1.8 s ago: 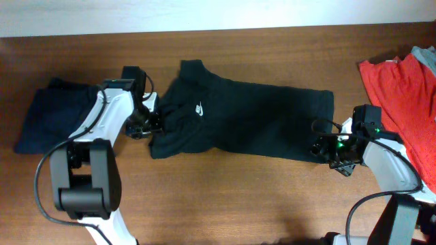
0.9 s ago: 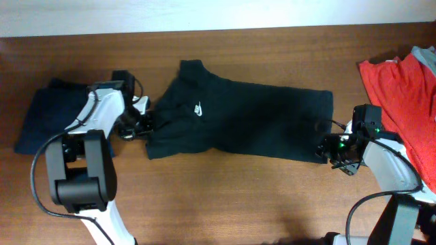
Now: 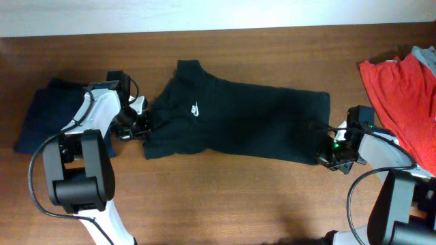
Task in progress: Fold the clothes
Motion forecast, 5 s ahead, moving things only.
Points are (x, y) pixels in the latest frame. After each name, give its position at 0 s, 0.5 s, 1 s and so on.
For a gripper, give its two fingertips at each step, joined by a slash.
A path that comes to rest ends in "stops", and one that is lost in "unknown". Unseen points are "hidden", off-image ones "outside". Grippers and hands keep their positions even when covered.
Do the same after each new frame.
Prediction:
dark green T-shirt: (233, 118) (239, 127) stops
robot's left gripper: (147, 137)/(147, 137) (148, 137)/(148, 137) (138, 130)/(146, 129) (139, 94)/(155, 93) (171, 63)/(186, 66) (180, 62)/(194, 64) (186, 66)/(196, 67) (192, 67)/(192, 67) (188, 53)/(188, 53) (180, 55)/(199, 59) (185, 65)/(195, 67)
robot's right gripper: (318, 160)/(319, 161) (328, 173)/(328, 174) (324, 167)/(336, 175) (334, 118)/(357, 133) (325, 92)/(347, 102) (319, 102)/(340, 112) (318, 108)/(338, 118) (318, 113)/(337, 122) (319, 112)/(337, 121) (318, 116)/(336, 126) (318, 118)/(336, 127)

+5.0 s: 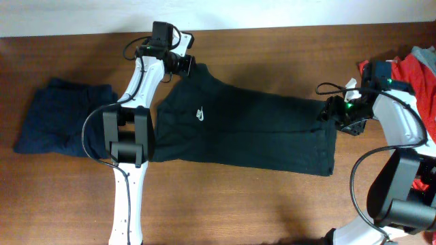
dark green T-shirt: (240, 127) (240, 127) (240, 127) (240, 128) (240, 128) (242, 132) (243, 135) stops
robot's left gripper: (185, 65)/(195, 67) (192, 73)/(192, 73) (182, 64)/(182, 64) (188, 73)/(188, 73) (184, 66)/(184, 66) (186, 107)/(186, 107) (179, 125)/(179, 125) (174, 136)/(174, 136) stops
robot's right gripper: (318, 118)/(336, 127) (318, 119)/(335, 128) (319, 115)/(336, 124) (328, 106)/(347, 117) (330, 109)/(349, 121) (329, 111)/(348, 123) (330, 108)/(349, 120) (333, 93)/(355, 105) (322, 98)/(338, 107) (319, 97)/(323, 99) (328, 105)/(328, 105)

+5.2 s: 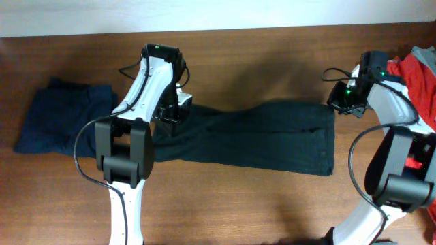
dark green T-shirt: (243, 136) (240, 140) (239, 140) (238, 141) (237, 141) (237, 141) (237, 141) (237, 141) (236, 140) (248, 140) (278, 141)
robot's left gripper: (173, 136)/(173, 136) (165, 135)/(165, 135) (157, 133)/(157, 133) (152, 133)/(162, 134) (138, 112)/(154, 114) (122, 70)/(155, 74) (131, 81)/(164, 85) stops
robot's right gripper: (333, 106)/(334, 106) (345, 128)/(345, 128) (346, 137)/(347, 137) (345, 139)/(349, 140) (324, 116)/(330, 119) (320, 102)/(342, 112) (332, 130)/(354, 144) (319, 150)/(338, 163) (313, 147)/(323, 156) (328, 149)/(329, 149) (371, 130)/(371, 130)

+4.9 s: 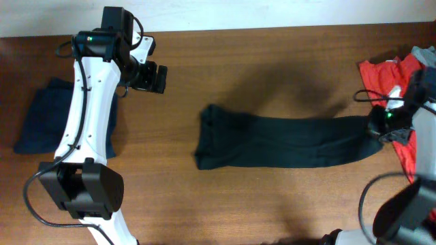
dark green T-shirt: (282, 141) (263, 140) (250, 140) (240, 140) (234, 142) stops
robot's left gripper: (131, 82)/(165, 86) (130, 82)/(164, 86) (130, 82)/(164, 86) (130, 82)/(164, 86) (130, 82)/(164, 86) (130, 82)/(164, 86) (130, 82)/(164, 86) (130, 82)/(164, 86) (130, 82)/(164, 86) (131, 80)/(165, 84) (168, 121)/(180, 121)
robot's right gripper: (369, 133)/(369, 133) (307, 121)/(307, 121) (244, 128)/(245, 128) (219, 136)/(220, 136) (218, 135)/(219, 135) (204, 139)/(215, 137) (222, 129)/(231, 128) (210, 147)/(210, 147) (197, 150)/(198, 150) (250, 139)/(251, 139) (256, 142)/(257, 142)

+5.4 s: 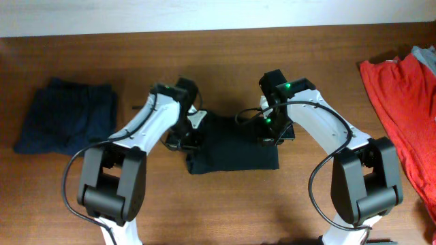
dark green T-shirt: (231, 142) (228, 147) (227, 149) (227, 149) (227, 149) (225, 149) (225, 150) (227, 150) (228, 150) (228, 150) (223, 151)
robot's left gripper: (196, 153)/(196, 153) (190, 176)/(190, 176) (190, 176)/(190, 176) (190, 176)/(190, 176) (188, 175)/(188, 175) (183, 126)/(202, 127) (191, 136)/(194, 136) (187, 129)/(189, 130) (158, 84)/(176, 87) (88, 61)/(123, 58) (46, 73)/(94, 65)
robot's right gripper: (263, 144)/(265, 144) (273, 136)/(276, 136) (262, 129)/(263, 129) (266, 119)/(266, 119) (284, 123)/(285, 123) (281, 136)/(281, 136) (269, 155)/(270, 155) (275, 158)/(276, 158) (273, 131)/(295, 133) (268, 142)/(288, 146) (253, 145)/(265, 146)

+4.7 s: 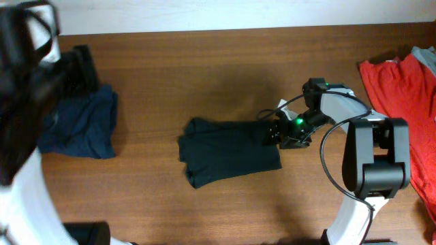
dark green T-shirt: (228, 150) (219, 151) (262, 146) (248, 147) (234, 149) (222, 151) (214, 154) stops
robot's left gripper: (54, 69)/(96, 62) (46, 73)/(95, 65) (46, 73)/(96, 65) (46, 73)/(96, 65) (47, 73)/(97, 65) (55, 77)/(102, 69) (55, 77)/(102, 69) (55, 77)/(102, 69) (57, 76)/(107, 68) (146, 84)/(147, 84) (208, 128)/(209, 128)
robot's right gripper: (263, 144)/(281, 147) (256, 145)/(261, 146) (302, 141)/(303, 141) (269, 143)/(271, 143) (242, 144)/(243, 143) (233, 138)/(235, 137) (205, 157)/(207, 156) (194, 168)/(200, 163) (193, 160)/(205, 151) (247, 137)/(249, 136) (238, 155)/(240, 155)

